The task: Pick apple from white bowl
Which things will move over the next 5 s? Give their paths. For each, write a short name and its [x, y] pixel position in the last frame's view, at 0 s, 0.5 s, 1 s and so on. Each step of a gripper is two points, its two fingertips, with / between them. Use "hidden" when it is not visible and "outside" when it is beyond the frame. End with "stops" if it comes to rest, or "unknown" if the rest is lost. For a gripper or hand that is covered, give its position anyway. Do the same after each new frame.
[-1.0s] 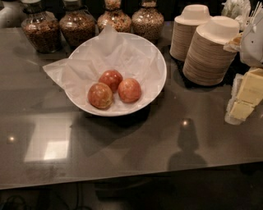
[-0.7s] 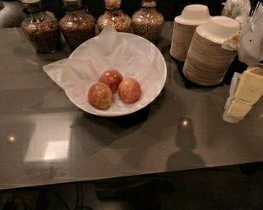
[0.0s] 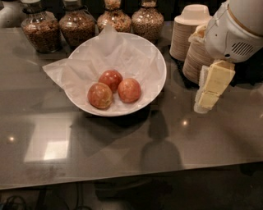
robot gripper: [200, 111]/[190, 40] [194, 109]/[185, 41] [180, 105]/[174, 43] [164, 98]/[159, 45] [151, 87]/[146, 52] [149, 85]/[143, 46] [151, 82]/[143, 36] [151, 78]/[142, 28] [148, 80]/[138, 31] [144, 89]/[135, 45] [139, 96]/[131, 56]

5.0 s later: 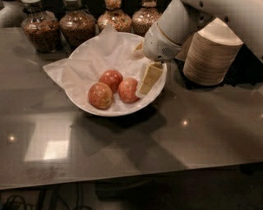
red apple: [130, 90] [130, 90] [130, 90] [130, 90] [130, 90] [129, 91] [129, 91] [129, 91] [129, 91] [132, 91] [136, 86]
robot gripper: [139, 96]/[131, 56] [136, 99]/[129, 62] [135, 102]/[127, 66] [134, 104]/[127, 70] [133, 106]/[127, 73] [131, 104]/[126, 76] [129, 102]/[125, 81] [128, 102]/[125, 82] [128, 102]/[125, 82] [131, 101]/[128, 80] [135, 96]/[130, 74]

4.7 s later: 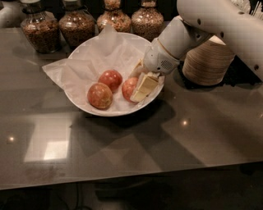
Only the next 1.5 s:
red apple: [134, 90] [136, 83] [135, 76] [133, 71]
robot gripper: [133, 100]/[129, 78] [137, 94]/[131, 71] [136, 88]/[130, 63] [134, 84]/[128, 57]

